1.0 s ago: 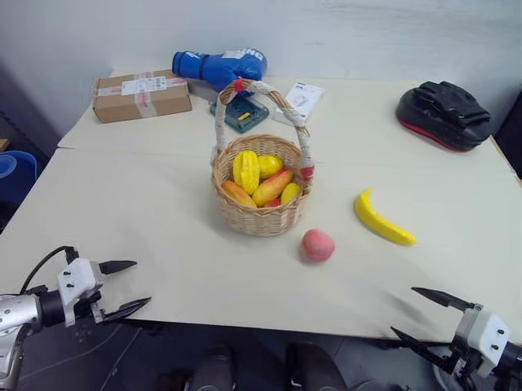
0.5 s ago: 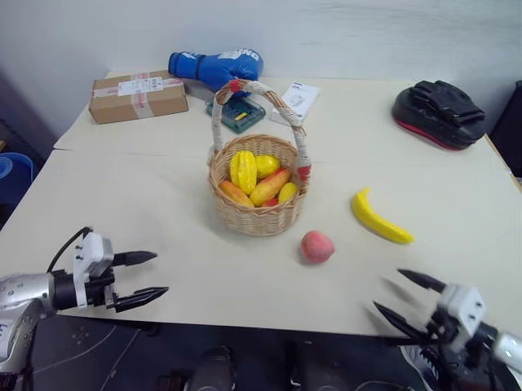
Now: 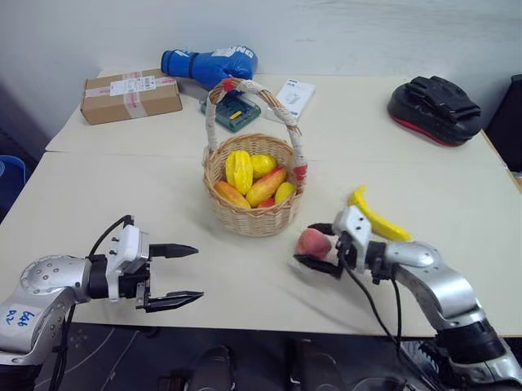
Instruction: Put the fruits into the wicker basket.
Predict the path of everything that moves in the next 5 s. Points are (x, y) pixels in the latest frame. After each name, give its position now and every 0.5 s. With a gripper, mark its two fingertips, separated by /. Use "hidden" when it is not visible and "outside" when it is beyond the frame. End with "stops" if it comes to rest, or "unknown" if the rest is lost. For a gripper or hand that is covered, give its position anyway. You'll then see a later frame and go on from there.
pink peach: (313, 245) (300, 245) (263, 175) hidden (284, 185) (284, 185) (287, 185) (284, 184) (283, 183) (279, 184) (312, 184)
yellow banana: (374, 218) (367, 216) hidden hidden (376, 217) (376, 217) (369, 220) (264, 179) (250, 188) (251, 192) (286, 186)
wicker basket: (254, 169) (249, 169) (257, 167) (261, 168) (262, 169) (262, 169) (265, 169) (261, 168) (260, 168) (256, 168) (292, 166)
left gripper: (199, 251)/(204, 293) (199, 252)/(206, 294) (194, 226)/(207, 265) (207, 224)/(218, 266) (240, 241)/(241, 291) (237, 231)/(242, 278) (218, 216)/(229, 260) (195, 188)/(213, 225) (193, 188)/(212, 225) (193, 193)/(211, 231) (203, 193)/(220, 232)
right gripper: (307, 226)/(293, 256) (280, 234)/(277, 261) (241, 149)/(224, 186) (288, 168)/(264, 208) (432, 252)/(404, 279) (390, 212)/(369, 236) (381, 226)/(368, 238) (281, 189)/(269, 207) (257, 157)/(239, 188) (322, 160)/(306, 191) (359, 153)/(347, 179)

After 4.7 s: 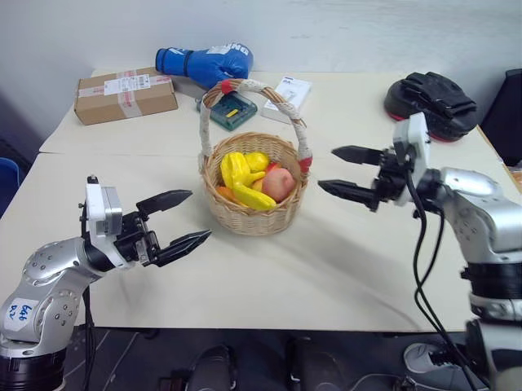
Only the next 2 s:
pink peach: (278, 184) (334, 184) (390, 184) (435, 183) (431, 182)
yellow banana: (250, 192) (310, 181) (369, 170) (421, 160) (417, 160)
wicker basket: (254, 169) (317, 164) (379, 159) (431, 156) (425, 154)
left gripper: (193, 192)/(212, 231) (210, 193)/(225, 232) (227, 193)/(238, 233) (241, 193)/(250, 233) (208, 226)/(216, 266)
right gripper: (331, 151)/(317, 182) (378, 155)/(366, 177) (426, 159)/(415, 171) (467, 164)/(457, 167) (436, 210)/(414, 233)

